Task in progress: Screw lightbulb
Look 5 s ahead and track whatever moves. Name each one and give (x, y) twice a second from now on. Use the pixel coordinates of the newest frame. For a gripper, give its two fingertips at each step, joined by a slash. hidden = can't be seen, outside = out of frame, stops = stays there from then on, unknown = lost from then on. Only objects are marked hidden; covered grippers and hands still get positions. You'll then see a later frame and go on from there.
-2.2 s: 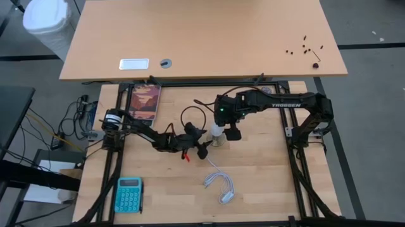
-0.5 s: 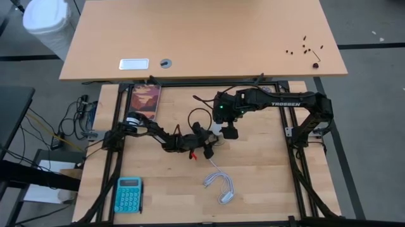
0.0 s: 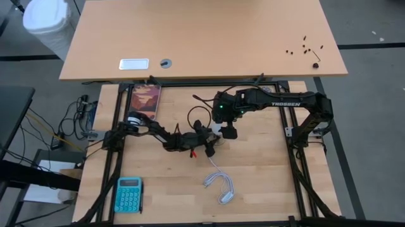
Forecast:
robot's left gripper: (217, 129)/(221, 137) (218, 127)/(223, 135) (218, 126)/(223, 134) (218, 126)/(223, 134) (217, 122)/(222, 130) stops

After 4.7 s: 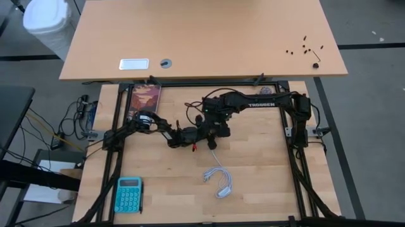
white light bulb: hidden hidden (219, 122) (219, 122) (219, 123) (218, 123) (220, 127) stops
robot's left gripper: (218, 123)/(222, 129) (218, 122)/(221, 129) (217, 122)/(221, 128) (218, 122)/(221, 128) (218, 122)/(221, 128) (219, 124)/(222, 130) (222, 130)/(224, 137) stops
robot's right gripper: (218, 129)/(217, 119) (214, 128)/(217, 120) (211, 123)/(218, 118) (212, 123)/(221, 116) (220, 128)/(225, 117) (227, 125)/(224, 111) (226, 132)/(219, 118) (223, 135)/(216, 121) (223, 136)/(216, 125) (224, 135)/(220, 126) (223, 134)/(220, 124)

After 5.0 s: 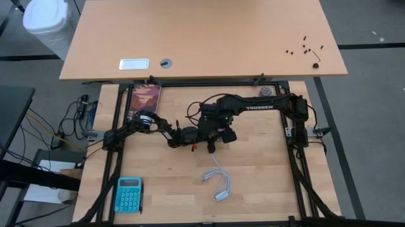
robot's right gripper: (223, 134)/(220, 124) (223, 134)/(220, 125) (221, 134)/(220, 124) (219, 134)/(222, 125) (217, 132)/(223, 124) (217, 133)/(224, 124) (218, 132)/(223, 121) (224, 131)/(228, 119) (225, 127)/(223, 114) (224, 131)/(220, 119) (219, 131)/(216, 119)

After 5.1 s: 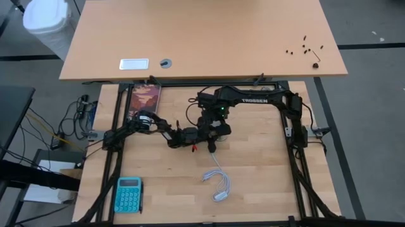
white light bulb: (219, 126) (219, 126) (219, 126) (220, 127) (220, 127) (220, 129) (219, 132) (218, 136) hidden hidden hidden
round lamp base with white cord: (220, 134) (220, 134) (220, 134) (220, 134) (220, 135) (220, 137) (219, 140) (218, 143) stops
robot's left gripper: (220, 127)/(223, 133) (220, 126)/(223, 133) (220, 126)/(223, 132) (219, 125)/(223, 131) (221, 128)/(224, 135) (222, 129)/(224, 136) (220, 132)/(222, 139) (220, 136)/(220, 143) (220, 139)/(219, 146) (220, 138)/(219, 145) (220, 135)/(220, 142)
robot's right gripper: (219, 132)/(216, 120) (217, 131)/(214, 119) (220, 129)/(218, 120) (220, 128)/(216, 119) (221, 129)/(216, 120) (223, 133)/(217, 125) (221, 136)/(215, 127) (221, 139)/(214, 131) (220, 143)/(212, 135) (219, 145)/(212, 137) (218, 143)/(213, 134)

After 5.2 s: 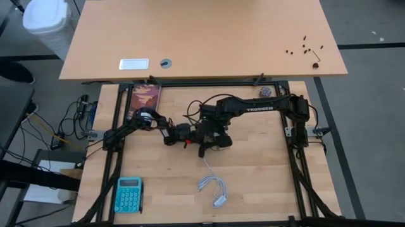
round lamp base with white cord: (216, 143) (216, 140) (215, 136) (215, 134) (215, 133) (215, 132) (216, 134) (216, 134) (216, 134) (217, 135) (218, 138)
robot's left gripper: (220, 135)/(220, 142) (219, 131)/(221, 138) (217, 129)/(220, 136) (217, 127)/(220, 133) (215, 125)/(220, 131) (215, 125)/(219, 131) (215, 126)/(220, 132) (215, 126)/(219, 132) (216, 127)/(220, 133) (216, 128)/(220, 134) (218, 131)/(221, 138)
robot's right gripper: (217, 144)/(214, 135) (214, 140)/(213, 131) (214, 134)/(216, 126) (211, 129)/(217, 121) (210, 124)/(218, 119) (210, 123)/(219, 119) (208, 122)/(218, 114) (206, 117)/(216, 110) (229, 103)/(237, 93) (241, 126)/(242, 115) (236, 130)/(230, 117)

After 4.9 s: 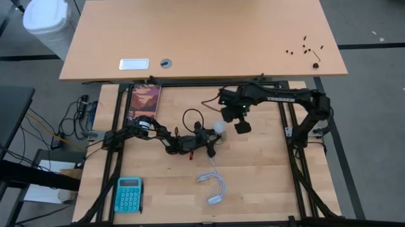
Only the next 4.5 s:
round lamp base with white cord: (218, 137) (220, 142) stops
robot's left gripper: (217, 130)/(221, 137) (221, 136)/(223, 143) (222, 139)/(223, 147) (222, 139)/(223, 147) (222, 139)/(224, 147) (222, 139)/(224, 146) (222, 139)/(224, 146) (221, 138)/(223, 145) stops
robot's right gripper: (236, 128)/(232, 116) (235, 132)/(225, 120) (231, 137)/(219, 127) (228, 142)/(215, 133) (227, 144)/(213, 136) (226, 145)/(215, 139) (225, 145)/(216, 139) (224, 145)/(216, 137) (222, 145)/(216, 136) (219, 143)/(217, 133)

